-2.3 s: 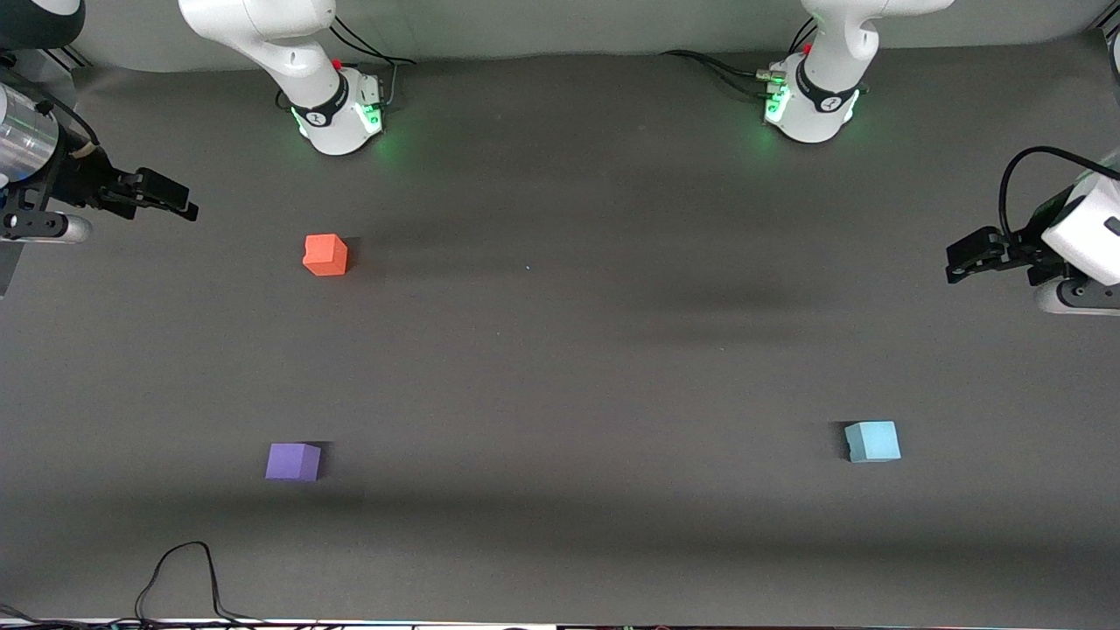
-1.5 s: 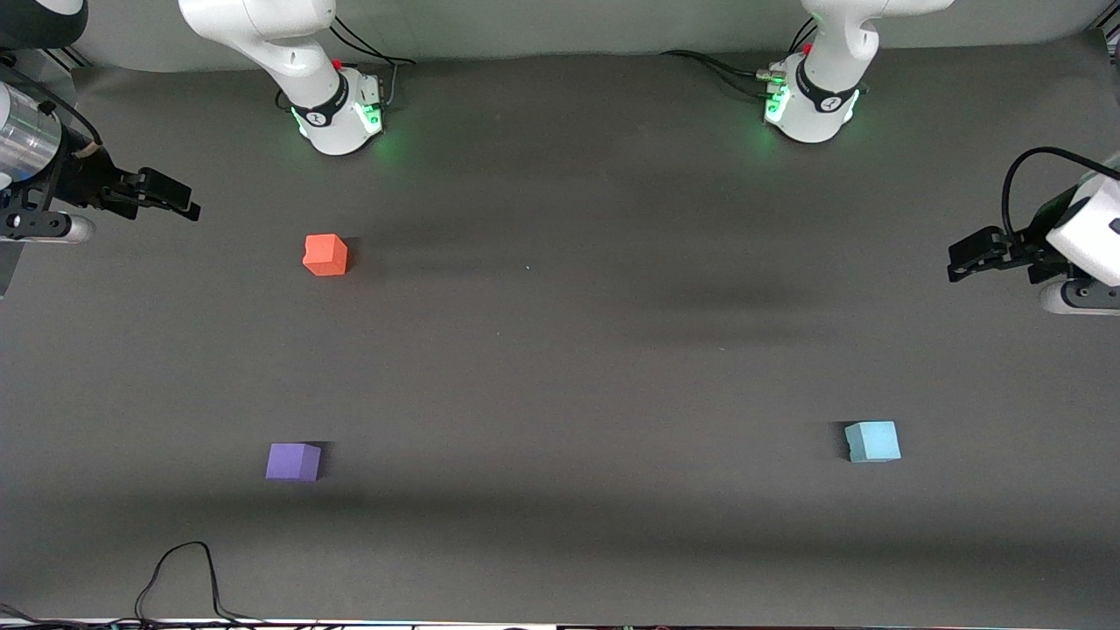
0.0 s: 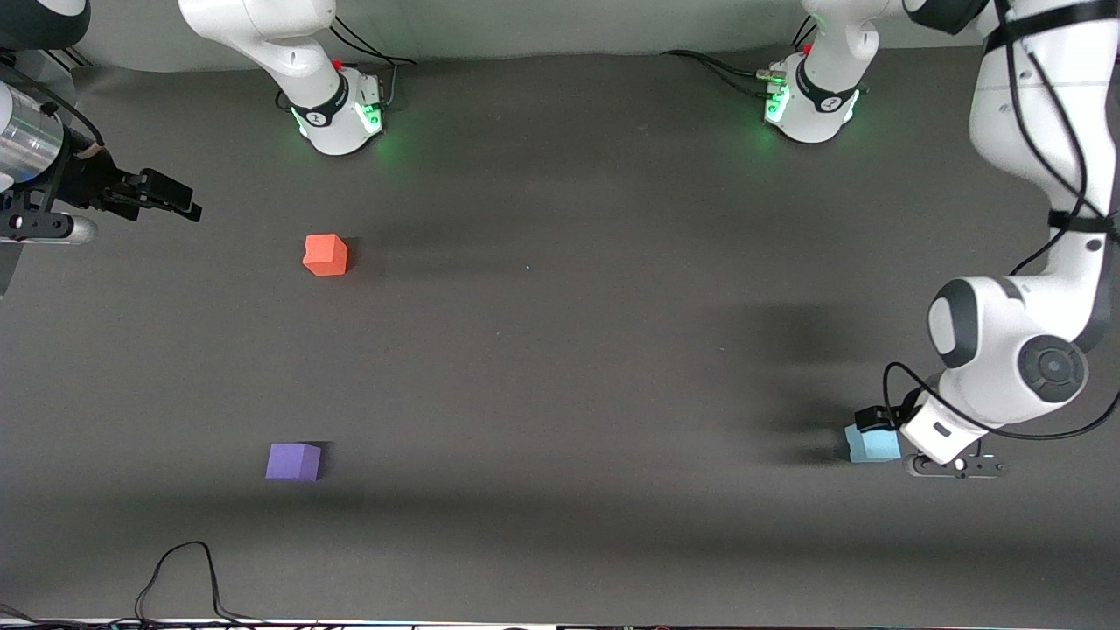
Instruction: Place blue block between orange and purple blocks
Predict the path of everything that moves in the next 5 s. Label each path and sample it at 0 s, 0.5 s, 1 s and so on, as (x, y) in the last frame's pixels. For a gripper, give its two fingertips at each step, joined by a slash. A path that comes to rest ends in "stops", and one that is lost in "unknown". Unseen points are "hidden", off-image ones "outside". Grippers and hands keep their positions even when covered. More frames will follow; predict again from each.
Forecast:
light blue block: (873, 441) (873, 441) (873, 441) (907, 431) (876, 390) (712, 338) (562, 299) (533, 299) (539, 309) stops
robot's left gripper: (865, 426)/(918, 427) (846, 435)/(895, 436) (853, 437)/(883, 437) (886, 424)/(919, 424) (864, 380)/(900, 378) (661, 329)/(695, 323) (542, 294)/(573, 289) (517, 297)/(544, 294) (525, 312)/(552, 309) (518, 317)/(563, 312) (544, 325)/(598, 316)
robot's right gripper: (140, 215)/(197, 216) (140, 215)/(197, 215) (139, 214)/(197, 215) (131, 209)/(189, 210) (121, 212)/(179, 213) (112, 221)/(170, 223) (110, 223)/(168, 225) (119, 224)/(176, 226) (132, 221)/(189, 222) (137, 228)/(195, 226) (140, 228)/(198, 227)

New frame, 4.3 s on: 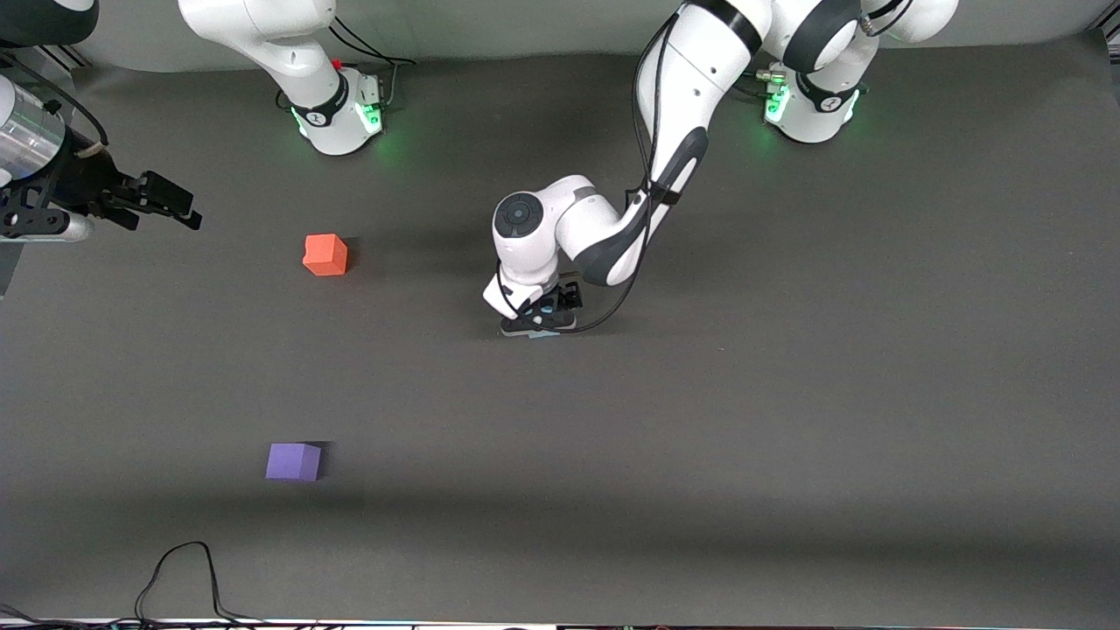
light blue block: (543, 315) (543, 315) (543, 315) (543, 315) (543, 315) (543, 315) (539, 316) (525, 319) (434, 323) (334, 328) (310, 338)
robot's left gripper: (521, 318)/(563, 313) (519, 316)/(569, 309) (656, 366)/(714, 352) (838, 374)/(897, 363) (958, 301)/(1026, 293) (965, 266)/(1037, 262) (963, 255)/(1036, 253) stops
robot's right gripper: (139, 224)/(197, 224) (138, 228)/(196, 227) (200, 230)/(259, 225) (378, 285)/(436, 270) (497, 304)/(549, 291) (518, 321)/(564, 309) (523, 321)/(565, 313) (526, 324)/(553, 320) (438, 323)/(467, 321) (294, 325)/(322, 326) (290, 345)/(315, 345)

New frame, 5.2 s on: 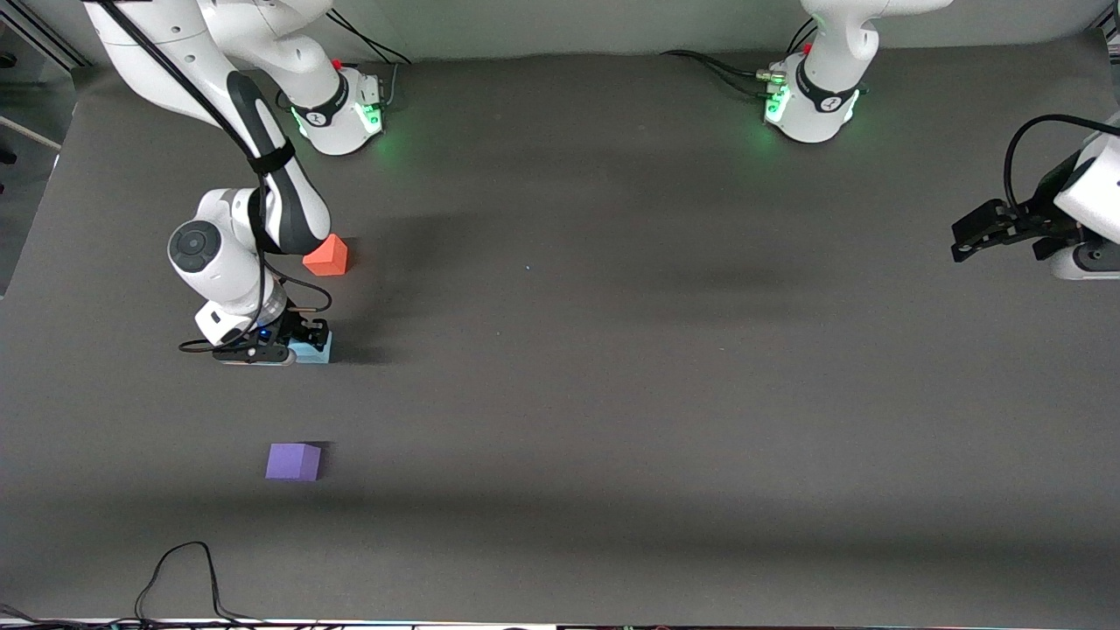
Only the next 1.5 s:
robot's right gripper: (294, 346)/(319, 347) (299, 348)/(324, 347) (287, 352)/(330, 349) (250, 334)/(295, 330)

